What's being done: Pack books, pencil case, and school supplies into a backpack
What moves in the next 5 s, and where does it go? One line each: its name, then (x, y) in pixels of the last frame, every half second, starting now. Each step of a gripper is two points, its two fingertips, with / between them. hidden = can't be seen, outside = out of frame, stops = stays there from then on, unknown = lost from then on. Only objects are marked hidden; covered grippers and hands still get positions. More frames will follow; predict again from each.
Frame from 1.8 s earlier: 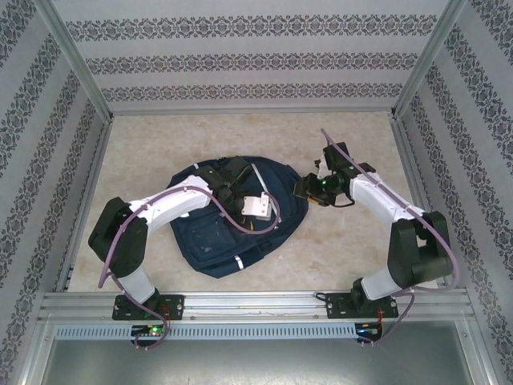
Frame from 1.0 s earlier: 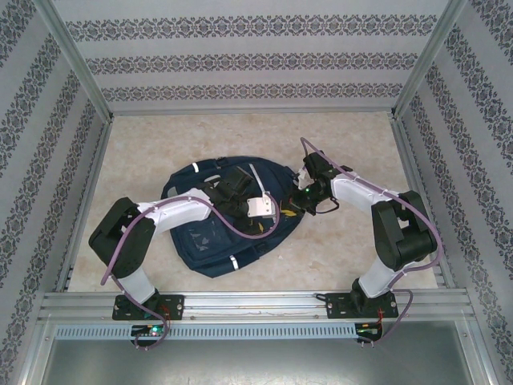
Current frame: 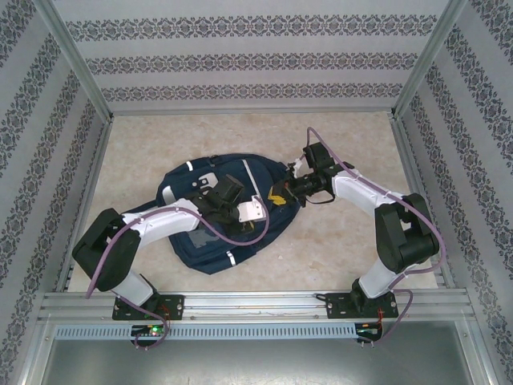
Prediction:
navy blue backpack: (227, 210) (228, 209) (230, 208) (232, 208) (232, 208) (232, 209) (236, 193) (238, 188) (239, 187) (239, 184) (238, 178)
left gripper: (253, 229)/(250, 229) (256, 217)/(253, 219) (260, 213)/(257, 215) (261, 213)/(258, 215) (262, 213)/(259, 215) (260, 217)/(256, 217) (244, 212)/(241, 211) (248, 213)/(245, 212) (256, 215)/(253, 215) (251, 210)/(248, 211) (237, 200)/(234, 201)
right gripper: (269, 195)/(276, 203) (275, 200)/(286, 210) (266, 209)/(270, 219) (267, 213)/(269, 224) (274, 211)/(276, 223) (283, 209)/(286, 216) (274, 217)/(277, 224) (273, 218)/(276, 226) (273, 218)/(276, 226) (269, 215)/(273, 223) (264, 209)/(269, 218)

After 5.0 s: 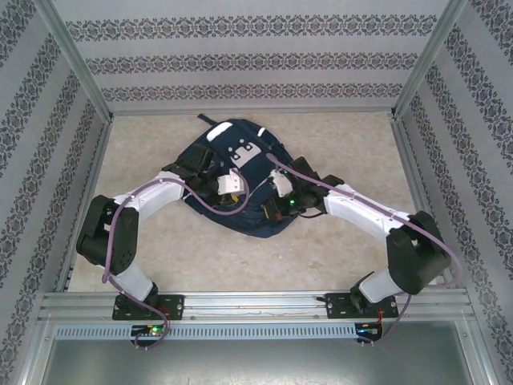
navy blue backpack: (238, 178) (243, 178) (244, 178) (244, 178) (244, 178) (242, 179) (250, 175) (253, 176) (253, 178) (252, 181) (252, 182)
left gripper: (237, 200)/(234, 201) (241, 214)/(237, 215) (243, 212)/(240, 214) (244, 210)/(242, 213) (244, 210)/(242, 213) (243, 210)/(240, 213) (226, 198)/(223, 200) (237, 206)/(234, 208) (244, 204)/(241, 206) stops
right gripper: (264, 209)/(269, 218) (254, 213)/(258, 222) (253, 216)/(257, 224) (254, 219)/(257, 228) (253, 222)/(257, 231) (278, 211)/(280, 219) (266, 212)/(269, 222) (256, 210)/(260, 220) (252, 213)/(256, 222) (247, 215)/(251, 224) (249, 214)/(252, 224)

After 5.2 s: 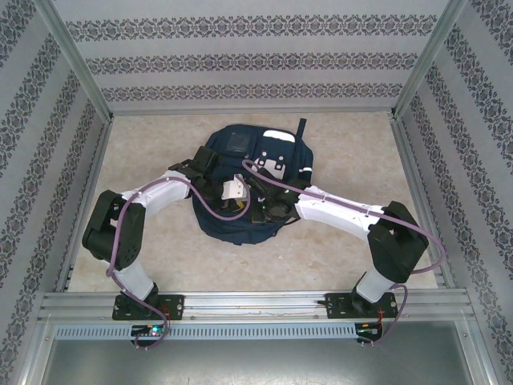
navy blue backpack: (252, 182) (251, 183) (249, 185) (247, 187) (246, 188) (246, 188) (241, 188) (235, 190) (232, 192) (233, 193) (236, 195)
left gripper: (243, 205)/(240, 208) (245, 205)/(242, 208) (242, 209)/(239, 211) (240, 211)/(236, 213) (240, 211)/(236, 213) (243, 209)/(240, 212) (238, 211)/(235, 214) (234, 214)/(231, 217) (238, 216)/(235, 218) (240, 217)/(237, 220) (235, 210)/(231, 218)
right gripper: (251, 214)/(253, 223) (265, 205)/(267, 214) (274, 204)/(276, 211) (270, 212)/(274, 220) (257, 222)/(261, 230) (269, 216)/(273, 225) (270, 208)/(274, 217) (260, 210)/(265, 218) (247, 215)/(252, 224) (255, 215)/(261, 223) (260, 219)/(267, 226)

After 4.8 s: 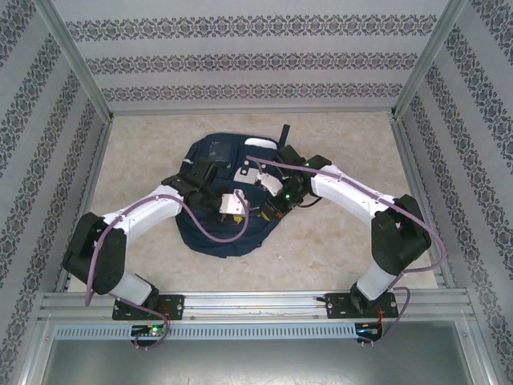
left gripper: (241, 219)/(238, 222) (227, 197)/(221, 212) (218, 217)/(198, 235) (214, 219)/(200, 232) (204, 215)/(192, 227) (188, 181)/(175, 192) (195, 191)/(181, 204) (201, 202)/(187, 216) (207, 210)/(192, 227) (208, 215)/(196, 229) (201, 214)/(190, 225)
right gripper: (261, 213)/(268, 221) (260, 227)/(267, 235) (254, 234)/(261, 241) (256, 230)/(263, 237) (263, 217)/(270, 224) (234, 225)/(241, 233) (229, 226)/(237, 234) (225, 227)/(232, 234) (221, 228)/(228, 236) (224, 233)/(233, 241) (243, 237)/(248, 244)

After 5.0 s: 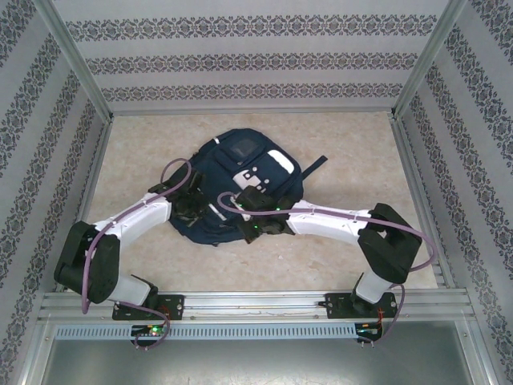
navy blue backpack: (235, 188) (227, 188) (228, 188) (228, 188) (228, 188) (222, 186) stops
left gripper: (201, 214)/(190, 225) (193, 213)/(182, 224) (199, 205)/(184, 221) (200, 204)/(186, 221) (200, 203)/(187, 221) (191, 203)/(179, 219) (193, 201)/(181, 220) stops
right gripper: (243, 237)/(248, 244) (244, 236)/(251, 242) (215, 229)/(222, 237) (213, 230)/(220, 239) (216, 222)/(224, 233) (246, 224)/(251, 232) (213, 217)/(219, 229) (209, 213)/(212, 225) (208, 214)/(212, 225) (215, 211)/(220, 222) (222, 208)/(228, 220)

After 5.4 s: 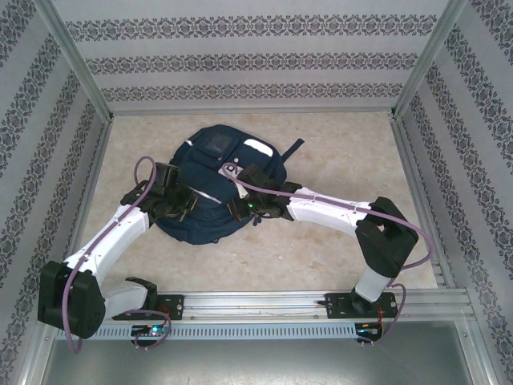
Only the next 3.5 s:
navy blue backpack: (220, 185) (213, 182) (214, 182) (214, 182) (237, 182) (250, 181) stops
left gripper: (196, 198)/(181, 220) (187, 192)/(171, 214) (185, 159)/(187, 176) (211, 181)/(209, 197) (218, 170)/(216, 187) (184, 180)/(184, 198) (188, 190)/(186, 207) (186, 185)/(184, 203)
right gripper: (228, 205)/(234, 218) (249, 205)/(256, 217) (275, 181)/(278, 199) (310, 183)/(311, 201) (320, 191)/(321, 209) (324, 200)/(325, 216) (323, 183)/(323, 199) (326, 176)/(326, 192)

